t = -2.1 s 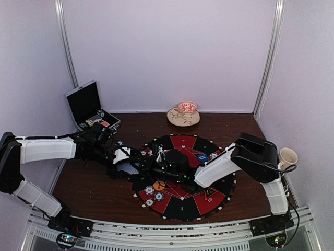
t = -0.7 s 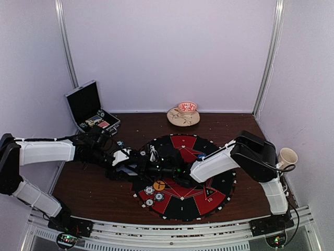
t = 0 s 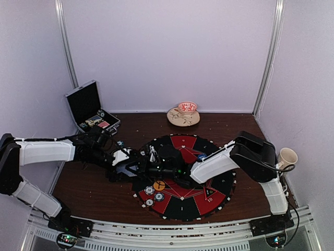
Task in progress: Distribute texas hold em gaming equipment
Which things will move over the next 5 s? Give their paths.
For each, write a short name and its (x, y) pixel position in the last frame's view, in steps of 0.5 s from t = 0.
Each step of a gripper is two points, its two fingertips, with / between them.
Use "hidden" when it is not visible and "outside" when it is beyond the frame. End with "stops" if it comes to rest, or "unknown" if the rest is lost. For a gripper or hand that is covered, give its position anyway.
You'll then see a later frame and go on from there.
robot's right gripper: (127, 167)/(128, 169) (127, 166)/(128, 167) (128, 167)/(129, 168) (128, 168)/(129, 169) (128, 169)/(131, 172) (129, 169)/(132, 172) (133, 168)/(137, 171) (128, 167)/(133, 170) (129, 170)/(133, 173) (132, 171)/(135, 172) (136, 171)/(139, 172)

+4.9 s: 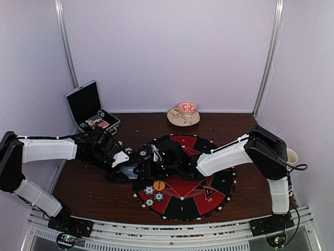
blue-backed playing card: (127, 171) (129, 170) (129, 170) (129, 170) (130, 171) (137, 169) (161, 159) (193, 142) (201, 141) (203, 142) (204, 142)
robot's right gripper: (135, 171)/(138, 172) (137, 171)/(139, 172) (138, 171)/(140, 172) (136, 171)/(138, 172) (136, 172)/(136, 172) (143, 171)/(143, 171) (166, 164)/(166, 164) (199, 143)/(199, 143) (206, 144)/(206, 144) (209, 144)/(209, 144) (209, 142)/(210, 143)

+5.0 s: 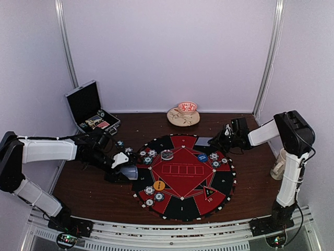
blue-backed playing card: (127, 172) (127, 172) (127, 172) (127, 171) (126, 171) (126, 172) (127, 171) (128, 171) (129, 171) (133, 171) (154, 161)
robot's right gripper: (209, 142)/(210, 143) (216, 135)/(221, 139) (197, 133)/(204, 137) (145, 166)/(153, 169) (129, 168)/(137, 172) (124, 171)/(133, 175) (130, 172)/(136, 174) (135, 171)/(140, 173) (134, 170)/(137, 171) (140, 171)/(140, 171) (161, 161)/(161, 161)

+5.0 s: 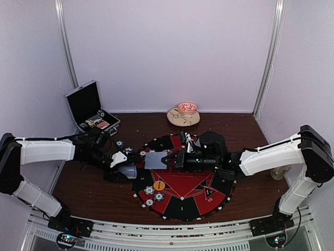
deck of blue-backed playing cards: (126, 172) (118, 167) (115, 165) (115, 166) stops
blue-backed playing card: (156, 161) (147, 167) (139, 173) (136, 176) (138, 180) stops
blue-backed playing card: (126, 171) (119, 167) (115, 165) (115, 166) stops
robot's left gripper: (130, 170)/(129, 180) (119, 163)/(119, 174) (118, 164)/(118, 174) (118, 165)/(118, 175) stops
robot's right gripper: (162, 161)/(162, 161) (155, 167)/(155, 167) (144, 173)/(144, 173) (140, 176)/(140, 176) (144, 180)/(146, 181) (145, 176)/(151, 177) (136, 163)/(144, 165) (122, 169)/(130, 172) (117, 167)/(124, 170) (114, 168)/(123, 172) (121, 168)/(128, 170)

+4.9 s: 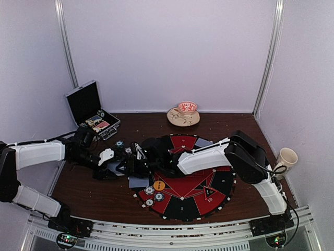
blue-backed playing card: (115, 168) (118, 167) (119, 167) (122, 165) (135, 156) (156, 139) (158, 139) (160, 142) stops
robot's right gripper: (118, 168)/(125, 171) (122, 168)/(126, 170) (123, 168)/(126, 169) (124, 167)/(124, 167) (142, 153)/(142, 153) (160, 139)/(160, 139) (162, 140)/(162, 140) (163, 142)/(164, 143) (162, 142)/(167, 146) (162, 140)/(169, 144) (158, 138)/(165, 142)

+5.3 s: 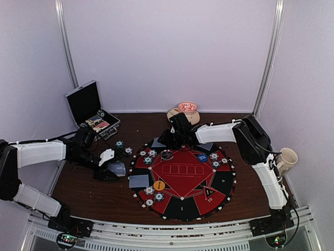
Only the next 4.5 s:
robot's right gripper: (158, 141)/(164, 144) (159, 144)/(159, 144) (157, 141)/(157, 141) (154, 139)/(159, 143) (158, 140)/(165, 144) (156, 133)/(167, 137) (127, 161)/(137, 162) (121, 168)/(131, 169) (112, 167)/(121, 169) (115, 169)/(123, 170)

